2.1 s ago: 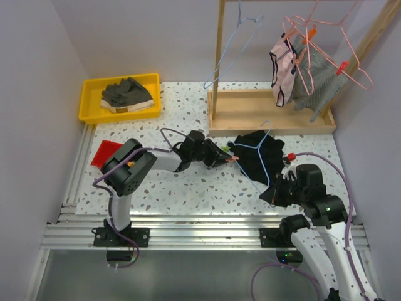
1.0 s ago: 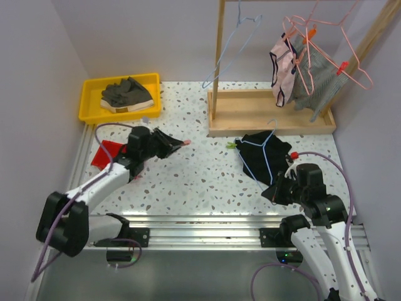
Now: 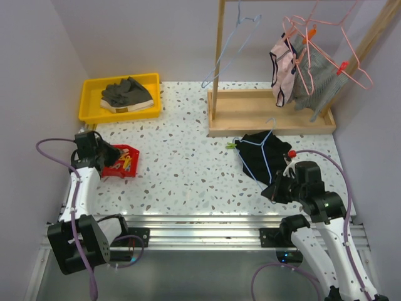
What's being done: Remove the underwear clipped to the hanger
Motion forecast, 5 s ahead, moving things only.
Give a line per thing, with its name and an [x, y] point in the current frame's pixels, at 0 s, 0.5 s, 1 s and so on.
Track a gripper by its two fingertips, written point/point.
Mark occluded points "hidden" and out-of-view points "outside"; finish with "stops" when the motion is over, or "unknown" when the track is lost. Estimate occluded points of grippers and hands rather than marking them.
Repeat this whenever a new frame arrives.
black underwear: [263, 155] [261, 155] [254, 156] [244, 158] [241, 159] [240, 159] [240, 159] [247, 159] stops
blue wire hanger: [259, 160] [258, 160] [251, 160] [242, 161] [239, 163] [239, 164] [242, 164] [247, 164] [247, 164] [247, 159] [251, 146]
pink clothespin: [120, 152] [116, 164] hidden hidden hidden hidden hidden hidden [116, 165] [116, 167] [115, 171]
green clothespin: [231, 145] [229, 146] [221, 147] [208, 150] [205, 151] [204, 152] [205, 154] [181, 143] [137, 128] [122, 153] [123, 176]
robot's left gripper: [120, 154]/[122, 151] [116, 165]/[128, 147] [166, 156]/[177, 142] [198, 162]/[210, 149] [201, 160]/[213, 147] [207, 155]/[209, 153] [206, 157]/[208, 155] [171, 140]/[173, 137] [135, 128]/[137, 125] [124, 160]/[126, 157] [120, 170]/[131, 152]
robot's right gripper: [263, 193]/[263, 193] [262, 193]/[263, 193] [258, 194]/[259, 194] [251, 197]/[252, 197] [251, 198]/[251, 198] [251, 199]/[252, 199] [254, 198]/[255, 198] [256, 198]/[256, 198] [255, 199]/[256, 199] [253, 200]/[254, 200] [261, 190]/[262, 190]

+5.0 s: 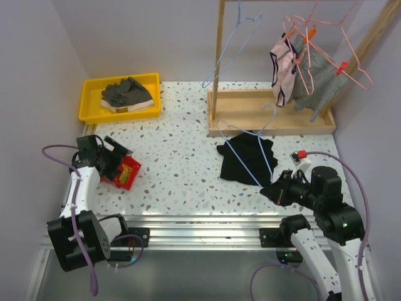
black underwear: [247, 159] [247, 159] [247, 159] [247, 159] [247, 159] [247, 159] [247, 159] [247, 160] [228, 172] [166, 154] [145, 97]
blue wire hanger: [252, 145] [272, 90] [275, 41] [270, 31] [268, 35] [269, 40] [271, 42] stops
robot's left gripper: [120, 170]/[131, 152] [128, 160]/[137, 143] [131, 147]/[139, 132] [132, 145]/[140, 131] [134, 145]/[140, 131] [135, 141]/[141, 128] [136, 140]/[142, 127] [137, 142]/[143, 130] [138, 139]/[143, 127] [130, 107]/[131, 95] [126, 105]/[127, 96]
robot's right gripper: [262, 190]/[262, 190] [280, 154]/[281, 154] [275, 92]/[275, 92] [272, 80]/[272, 80] [260, 83]/[275, 83] [258, 155]/[280, 158] [246, 167]/[267, 171] [245, 161]/[259, 164] [227, 176]/[228, 176] [156, 145]/[157, 145] [140, 85]/[140, 85]

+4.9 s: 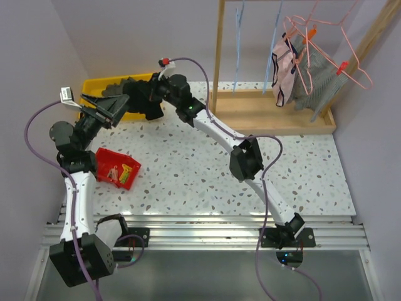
black underwear: [144, 99] [153, 84] [149, 99] [147, 108] [147, 110] [141, 107] [124, 72] [122, 85] [123, 91] [126, 94] [127, 95]
robot's left gripper: [127, 105]/[127, 95] [125, 107]/[130, 95] [126, 93]/[132, 78] [124, 106]/[128, 96] [143, 105]/[140, 100] [138, 101]/[138, 101] [120, 51]/[120, 51] [118, 69]/[119, 56] [114, 89]/[120, 71] [112, 88]/[119, 70] [124, 76]/[130, 61]
robot's right gripper: [139, 88]/[139, 88] [145, 72]/[145, 72] [144, 90]/[144, 90] [143, 95]/[144, 95] [143, 96]/[143, 96] [142, 100]/[150, 98] [172, 128]/[184, 121] [194, 153]/[209, 145] [207, 144]/[227, 139] [213, 149]/[235, 145] [218, 152]/[240, 148]

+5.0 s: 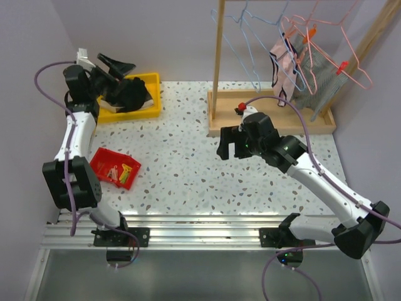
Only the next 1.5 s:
robot's left gripper: [127, 79]/[134, 65] [141, 102]/[148, 99] [147, 107]/[152, 104] unknown
robot's right gripper: [218, 152]/[240, 148] [247, 158]/[269, 155] [274, 173]/[293, 172] unknown

